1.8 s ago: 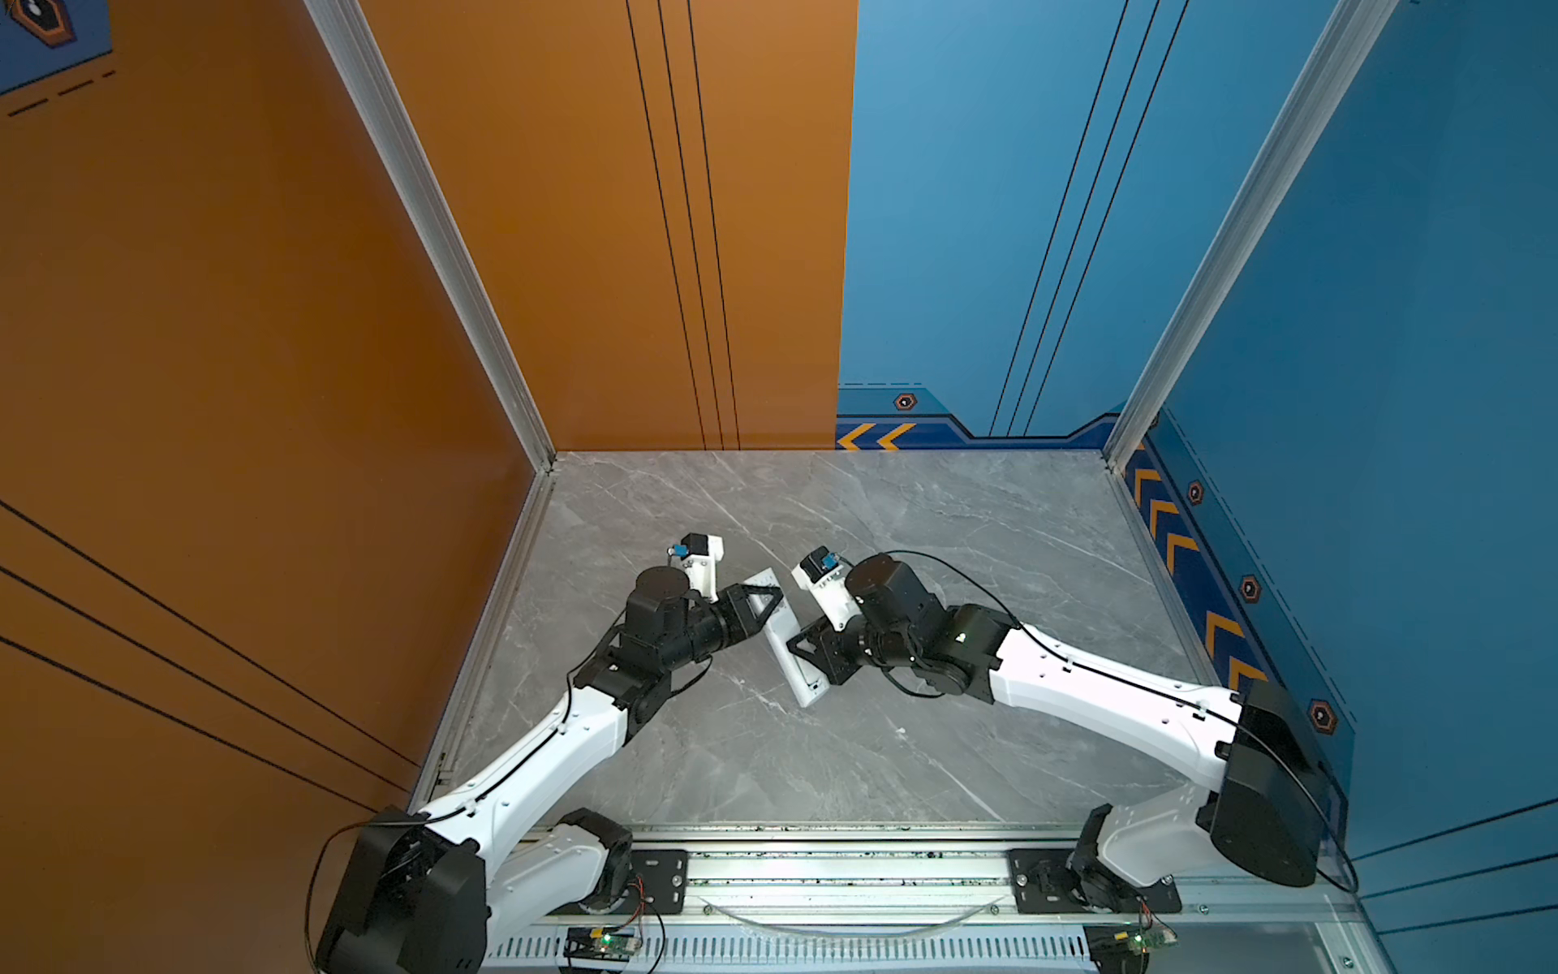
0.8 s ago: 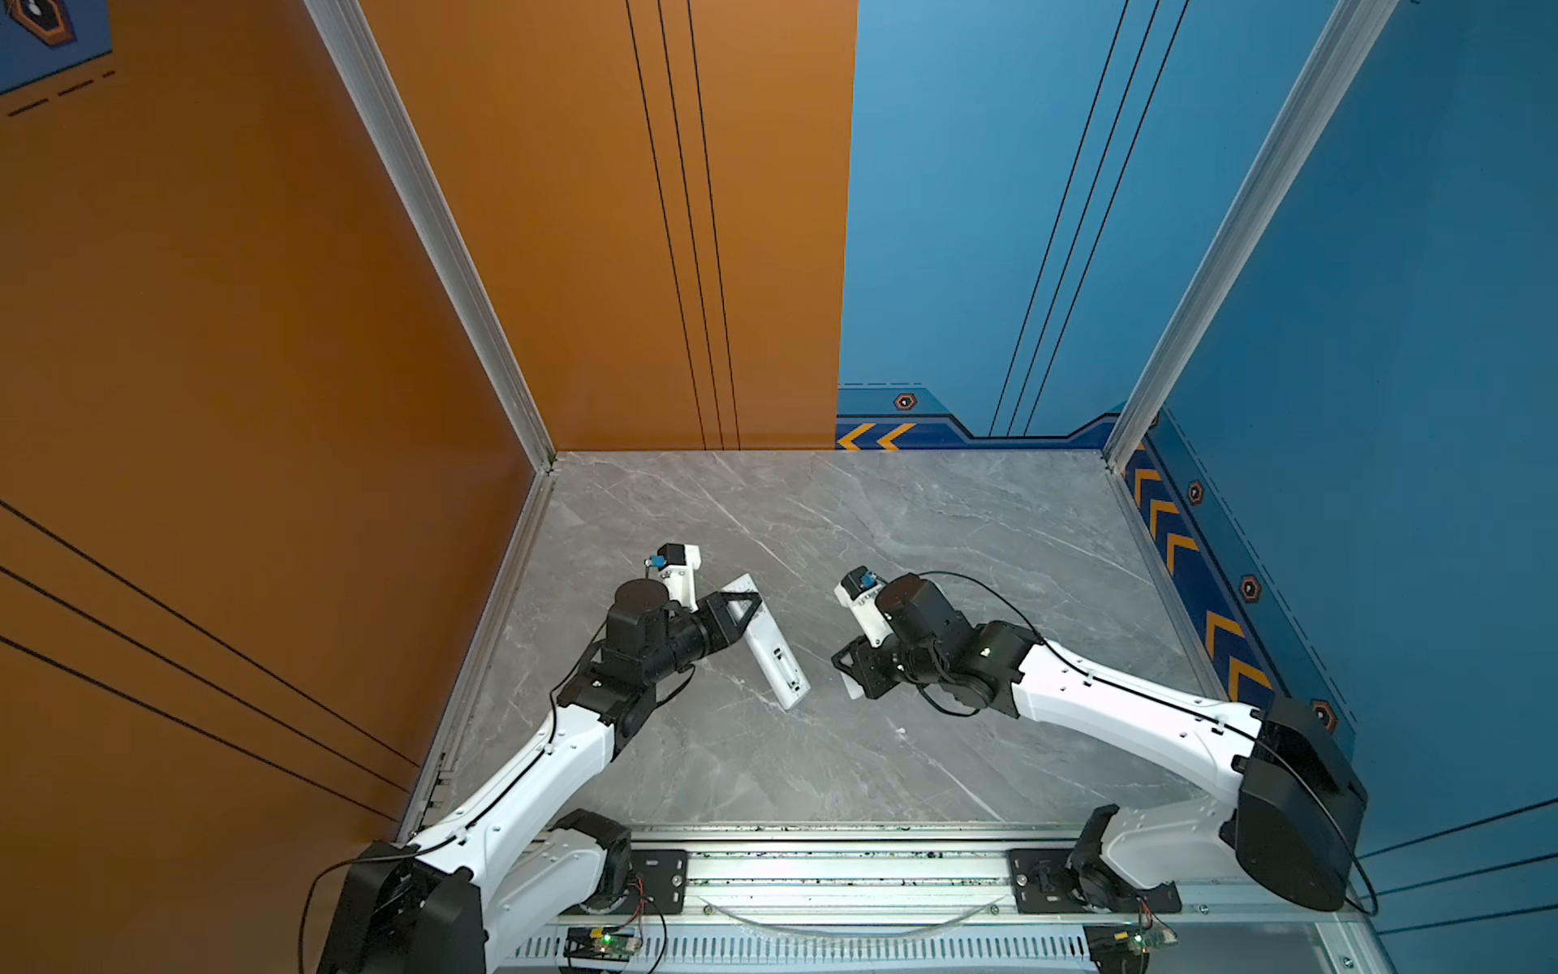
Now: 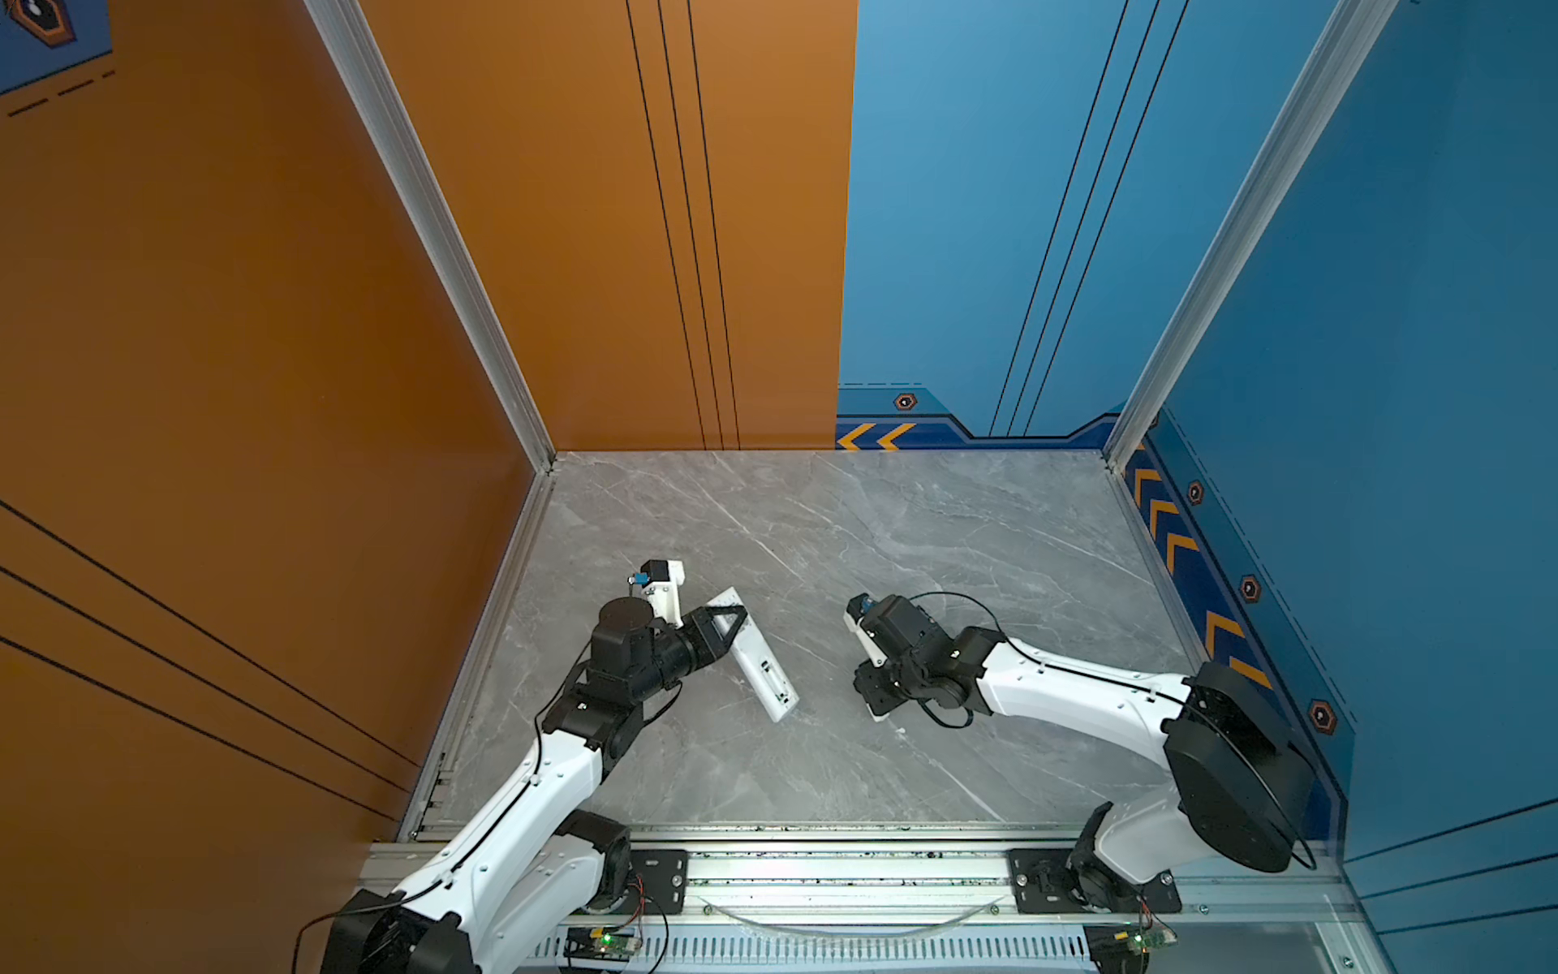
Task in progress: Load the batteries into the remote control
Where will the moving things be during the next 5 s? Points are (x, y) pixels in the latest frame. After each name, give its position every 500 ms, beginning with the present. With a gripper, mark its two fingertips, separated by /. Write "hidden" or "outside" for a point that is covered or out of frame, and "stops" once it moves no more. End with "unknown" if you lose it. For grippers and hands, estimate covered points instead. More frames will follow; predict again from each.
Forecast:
robot's right gripper: (861, 683)/(871, 677) (865, 694)/(875, 689) (866, 700)/(875, 695) (863, 699)/(873, 693) (858, 700)/(877, 690) (860, 703)/(890, 687) (854, 693)/(896, 670) (861, 666)/(907, 641) (875, 637)/(909, 618) (873, 638)/(893, 624) (872, 636)/(887, 626)

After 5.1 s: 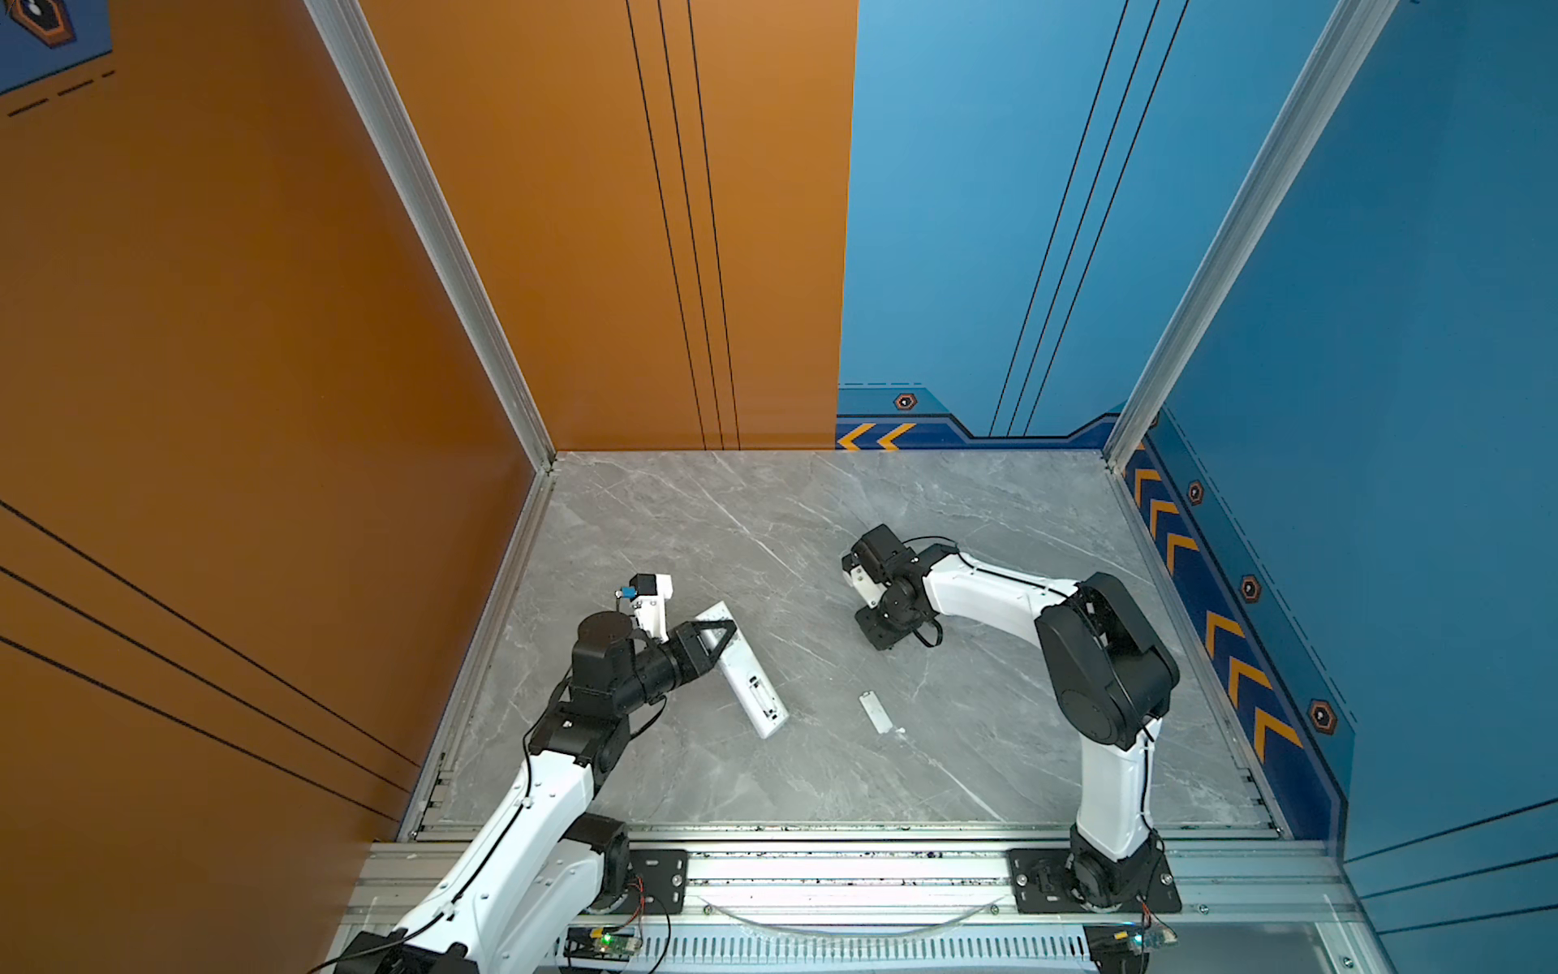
small black battery: hidden hidden hidden hidden hidden hidden hidden hidden (855, 628) (835, 636) (814, 648)
robot's right gripper: (872, 637)/(887, 627) (873, 635)/(884, 628) (879, 631)/(883, 629) (880, 631)/(882, 629) (880, 631)/(882, 629) (883, 635)/(885, 633) (880, 642)/(882, 641) (872, 633)/(874, 632) (854, 627)/(856, 625) (839, 624)/(841, 622) (818, 640)/(820, 638)

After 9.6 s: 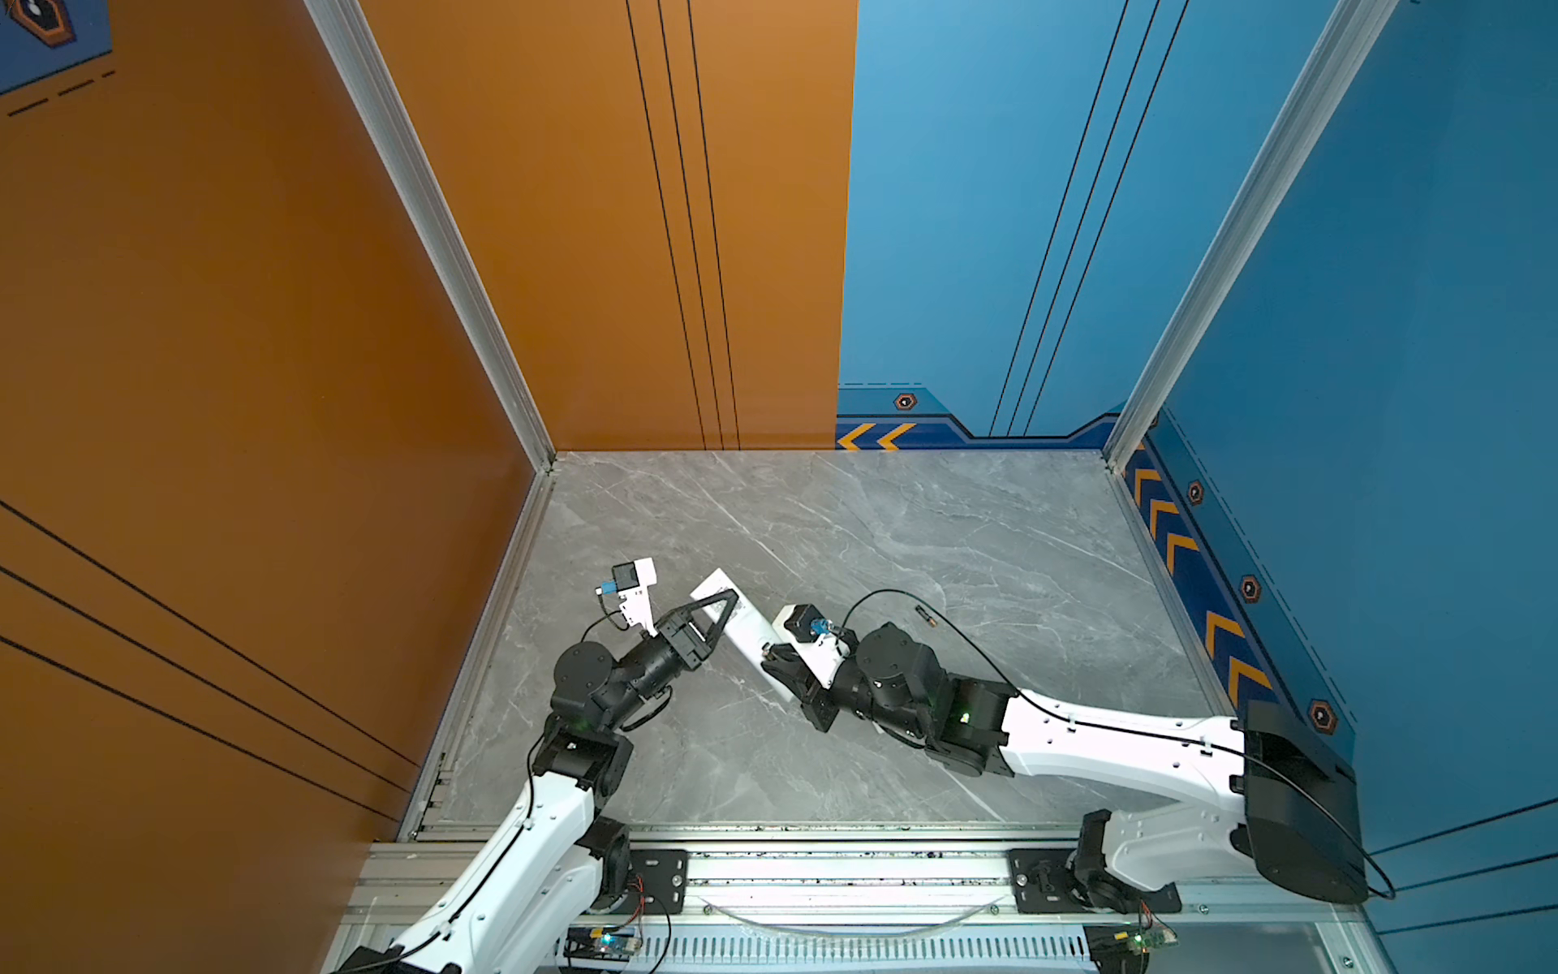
white remote control: (747, 636) (750, 637) (753, 639) (761, 644) (771, 655) (776, 664) stops
robot's left gripper: (731, 596)/(735, 594) (732, 596)/(735, 595) (736, 599)/(739, 598) (744, 599)/(747, 598) (761, 612)/(763, 612) (769, 620)/(771, 620) stops
robot's right gripper: (766, 663)/(774, 651) (765, 665)/(777, 647) (766, 672)/(780, 650) (809, 665)/(825, 635) (827, 681)/(835, 643) (817, 703)/(815, 671) (802, 711)/(799, 688) (794, 709)/(790, 690) stops

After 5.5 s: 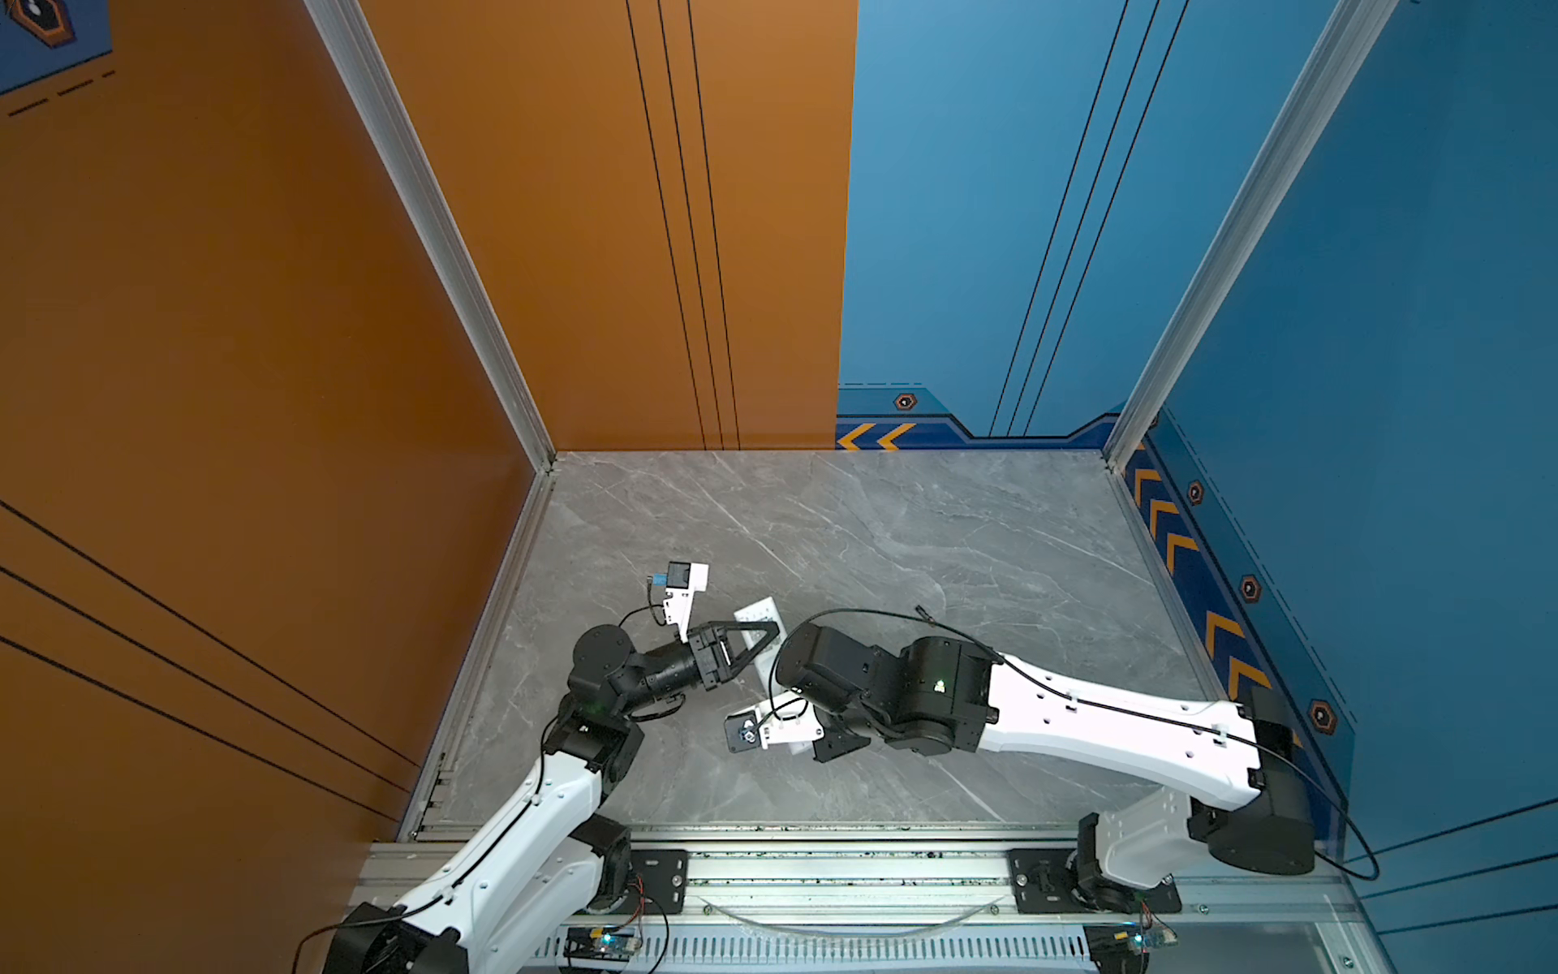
robot's right gripper: (792, 703)/(791, 697) (793, 705)/(791, 700) (793, 706)/(791, 694) (802, 692)/(802, 659) (836, 641)/(853, 596) (889, 591)/(921, 561) (918, 604)/(950, 589) (920, 624)/(947, 613) stops

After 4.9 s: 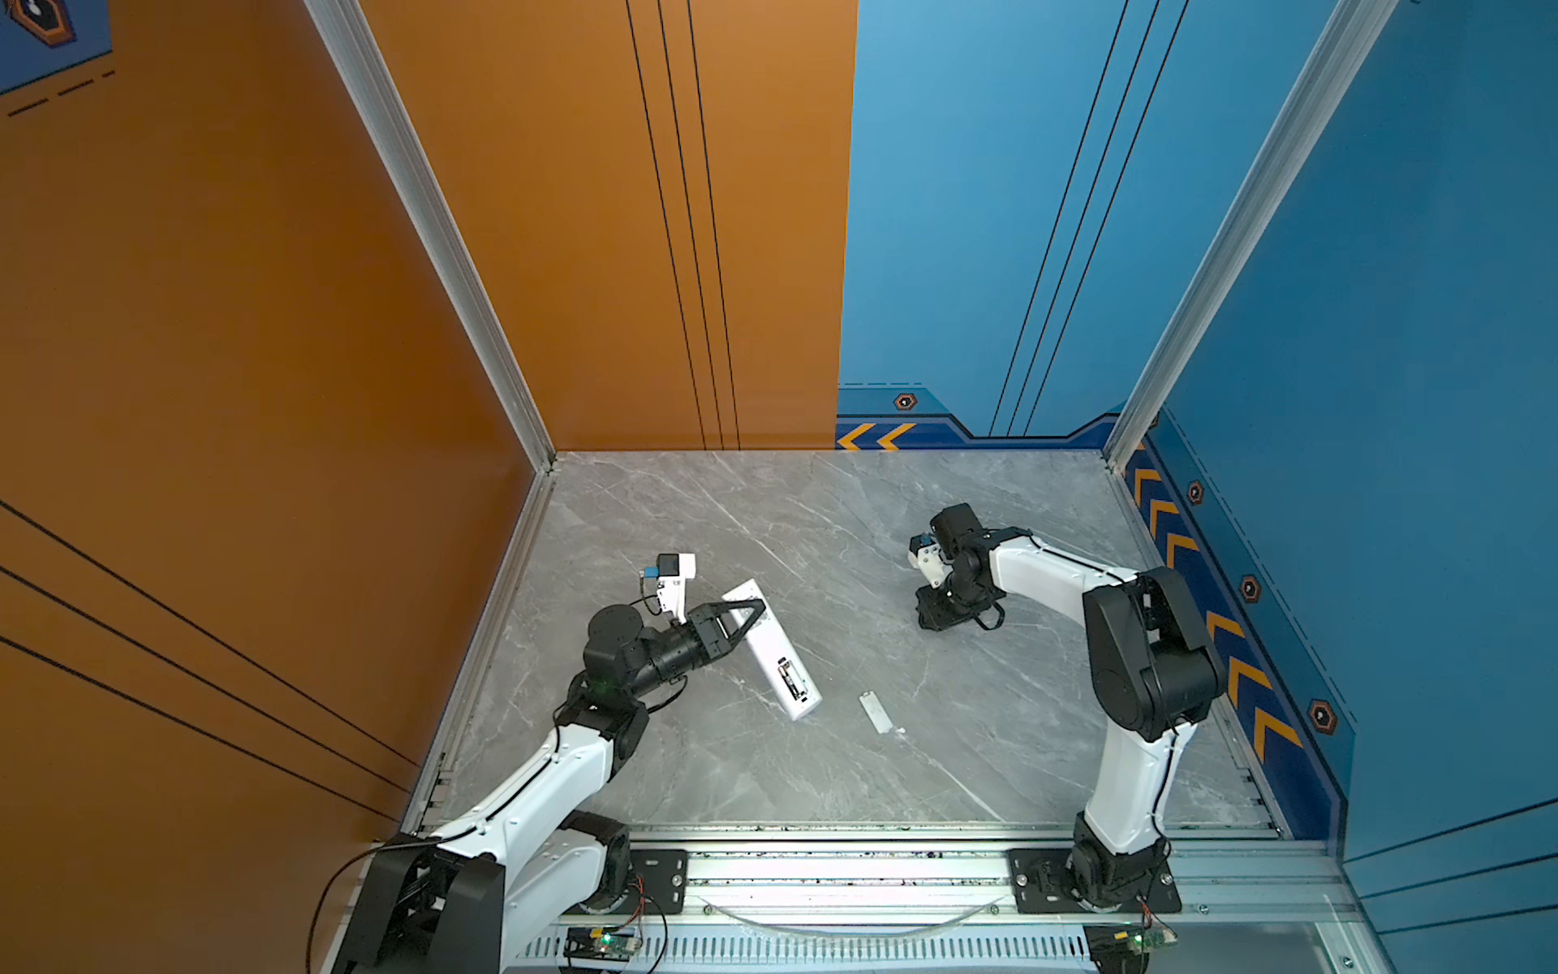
small black battery: hidden (925, 616) (925, 616) (905, 611) (874, 616) (853, 630) (832, 645) (812, 657) (797, 669) (789, 674) (781, 672)
robot's right gripper: (924, 623)/(940, 617) (927, 622)/(936, 619) (929, 621)/(932, 620) (911, 619)/(913, 618) (881, 625)/(883, 623) (860, 645)/(862, 643) (841, 651)/(843, 649) (822, 666)/(824, 664) (811, 678)/(812, 676) stops

